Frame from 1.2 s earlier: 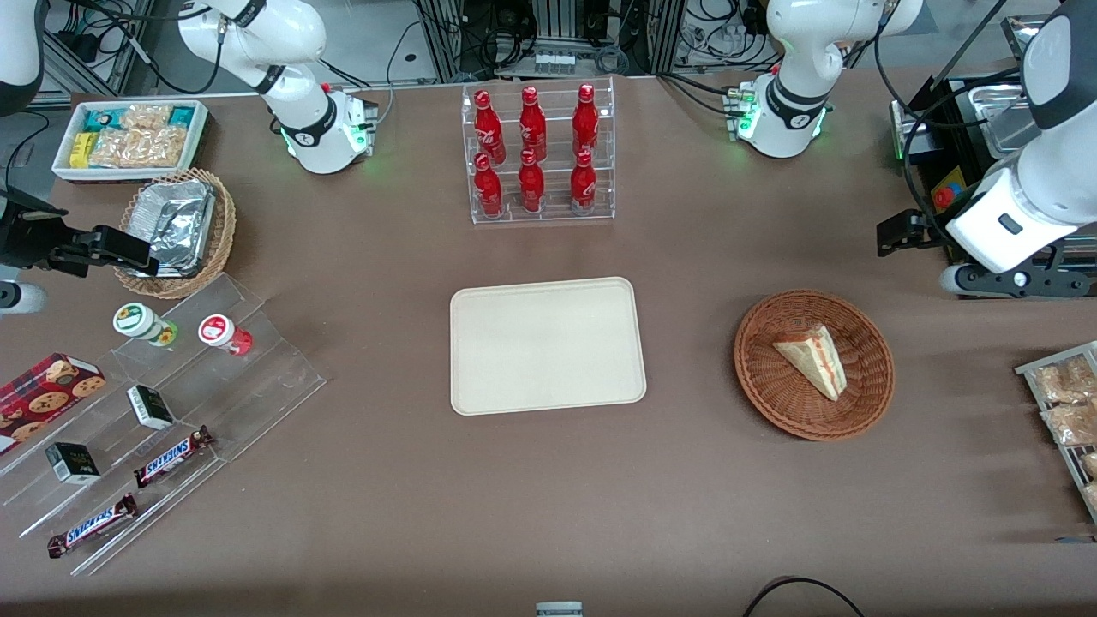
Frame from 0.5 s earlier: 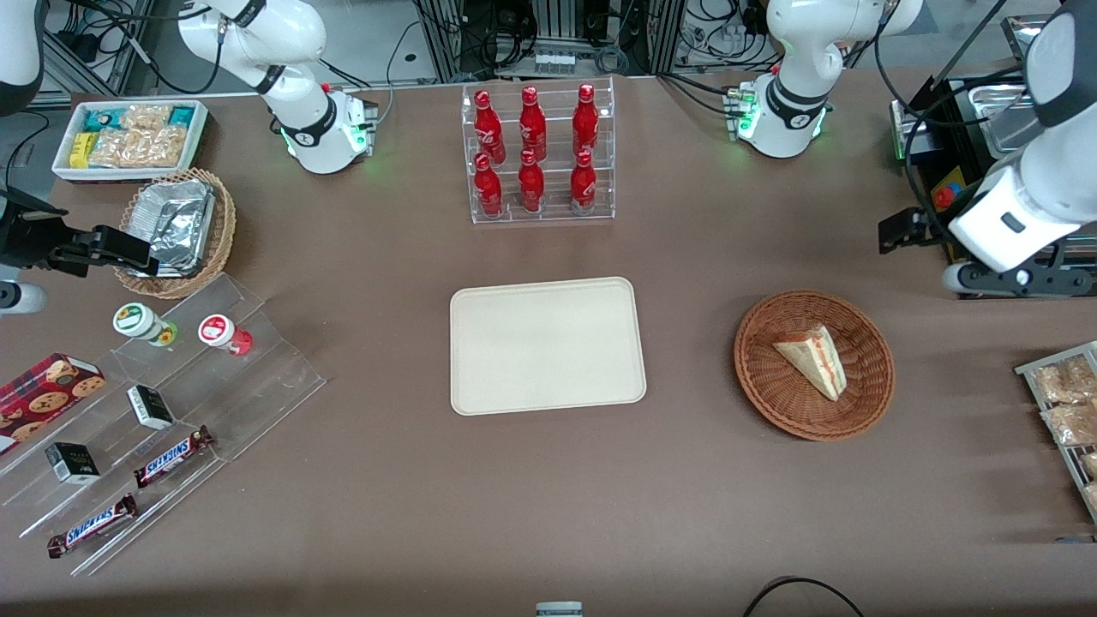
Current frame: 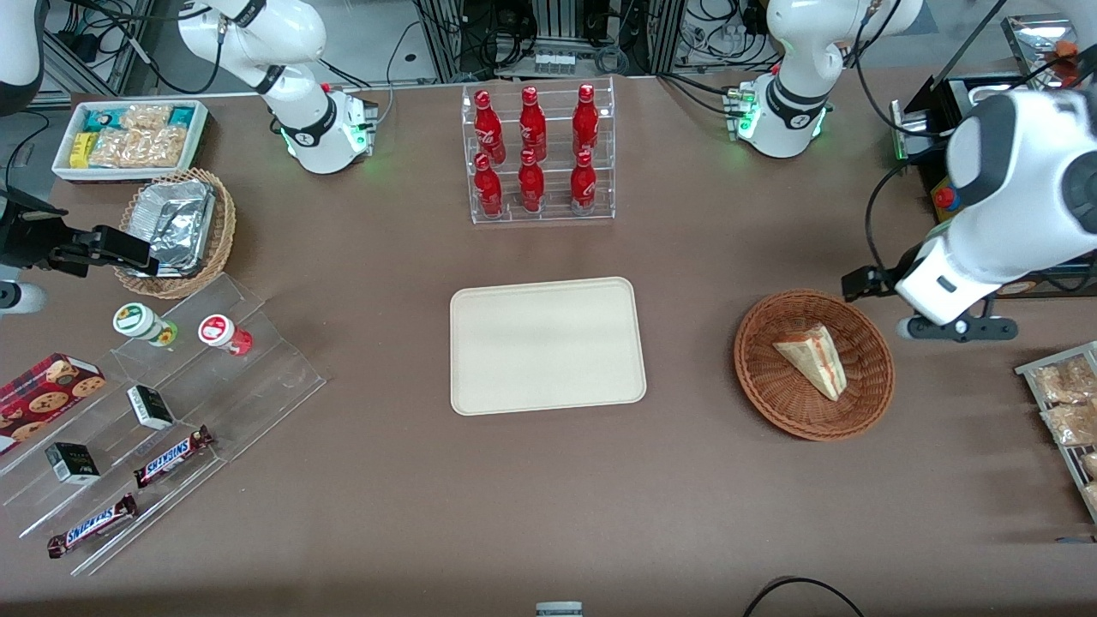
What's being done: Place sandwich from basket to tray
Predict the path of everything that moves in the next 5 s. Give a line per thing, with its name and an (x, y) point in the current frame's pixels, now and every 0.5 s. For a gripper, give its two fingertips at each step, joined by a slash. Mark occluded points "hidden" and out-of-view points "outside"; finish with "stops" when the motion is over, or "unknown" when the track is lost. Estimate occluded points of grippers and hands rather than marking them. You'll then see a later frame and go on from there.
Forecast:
triangular sandwich: (814, 360) (814, 360) (814, 360) (814, 360) (814, 360) (814, 359) (814, 357) (714, 358) (658, 355) (603, 351) (550, 348)
gripper: (849, 296)/(909, 296) (828, 323)/(880, 313) (818, 347)/(858, 321) (809, 354)/(843, 324) (799, 363)/(829, 333) (807, 349)/(820, 337) (808, 340)/(815, 336) (711, 330)/(719, 328) (606, 315)/(614, 314) (554, 313)/(562, 312) (545, 327)/(553, 326)

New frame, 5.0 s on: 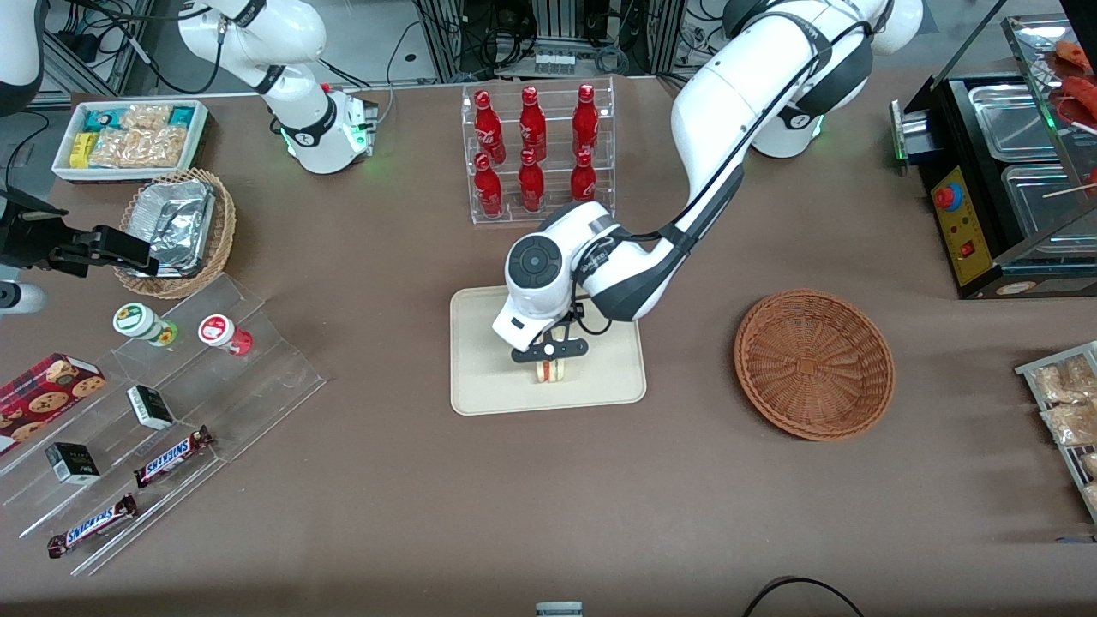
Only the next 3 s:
gripper: (545, 327)/(553, 326) (549, 330)/(556, 329) (535, 336)/(561, 331) (523, 328)/(574, 320) (621, 359)/(676, 351) (697, 354)/(754, 349) (779, 310)/(840, 310)

